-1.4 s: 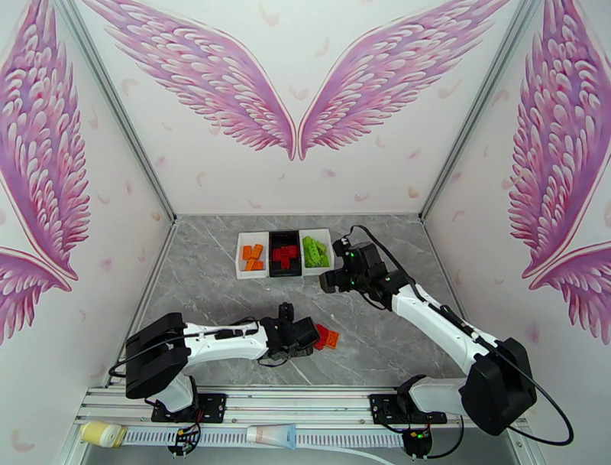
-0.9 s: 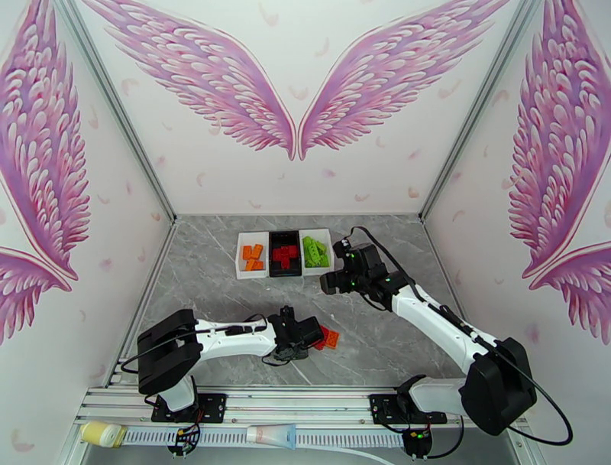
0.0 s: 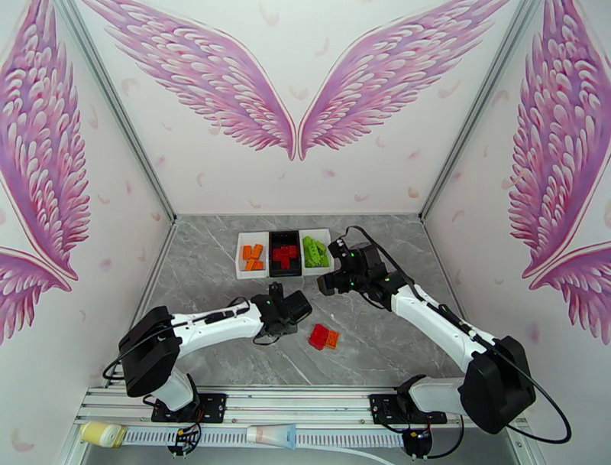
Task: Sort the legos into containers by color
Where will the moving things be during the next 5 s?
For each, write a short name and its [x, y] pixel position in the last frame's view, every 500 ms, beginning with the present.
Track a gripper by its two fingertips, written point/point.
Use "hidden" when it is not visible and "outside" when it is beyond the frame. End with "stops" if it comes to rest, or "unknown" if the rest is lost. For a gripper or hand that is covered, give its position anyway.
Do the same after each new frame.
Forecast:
left gripper: [290, 320]/[292, 332] [274, 286]/[279, 293] [257, 253]/[267, 255] [246, 240]/[263, 239] [239, 240]/[259, 242] [233, 256]/[250, 263] [234, 262]/[250, 270] [236, 263]/[252, 270] [238, 270]/[256, 278] [245, 284]/[263, 291] [250, 290]/[270, 300]
right gripper: [325, 292]/[320, 280] [319, 287]/[313, 276] [313, 283]/[307, 272] [312, 282]/[306, 272] [309, 299]/[301, 289] [306, 331]/[295, 322] [310, 345]/[297, 339] [311, 345]/[300, 339] [305, 327]/[295, 321] [290, 285]/[282, 279] [287, 272]/[279, 267]

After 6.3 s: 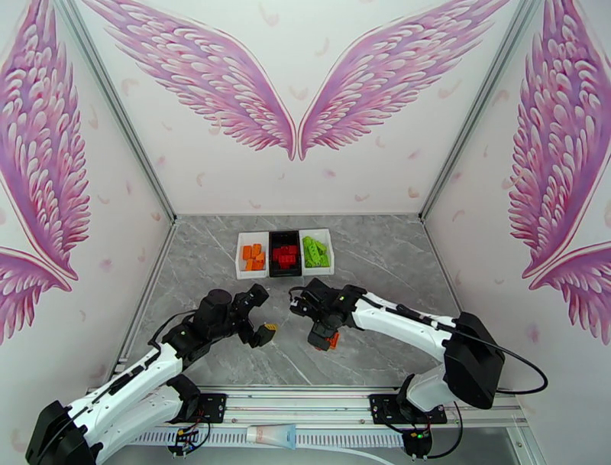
right gripper: [324, 349]/[311, 343] [321, 348]/[309, 341] [319, 346]/[308, 340] [307, 324]/[297, 317] [288, 277]/[281, 270] [291, 265]/[282, 260] [309, 288]/[297, 287] [333, 321]/[318, 321] [341, 334]/[325, 332] [343, 341]/[327, 338] [321, 320]/[308, 315]

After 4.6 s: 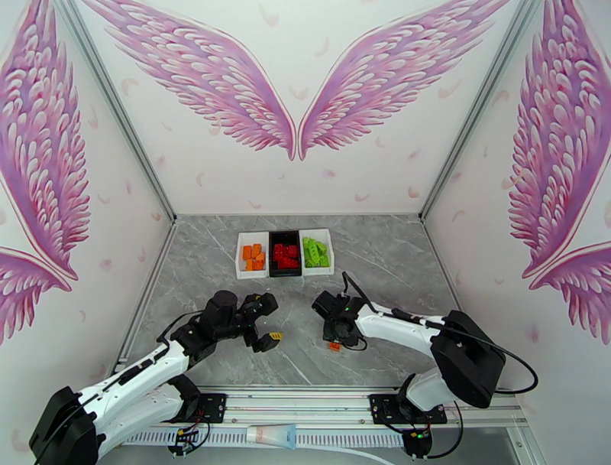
orange lego brick: [335, 343] hidden hidden hidden hidden [254, 260] stops
left gripper: [256, 299]/[278, 336] [245, 296]/[272, 326] [234, 294]/[267, 316] [225, 292]/[262, 308] [222, 291]/[260, 306] [214, 288]/[253, 301] [195, 280]/[236, 287] [185, 280]/[224, 283] [185, 276]/[221, 275] stops
right gripper: [344, 343]/[327, 339] [315, 314]/[303, 309] [287, 286]/[278, 279] [262, 262]/[256, 255] [254, 259]/[247, 251] [264, 262]/[258, 251] [322, 265]/[328, 255] [359, 272]/[400, 270] stops

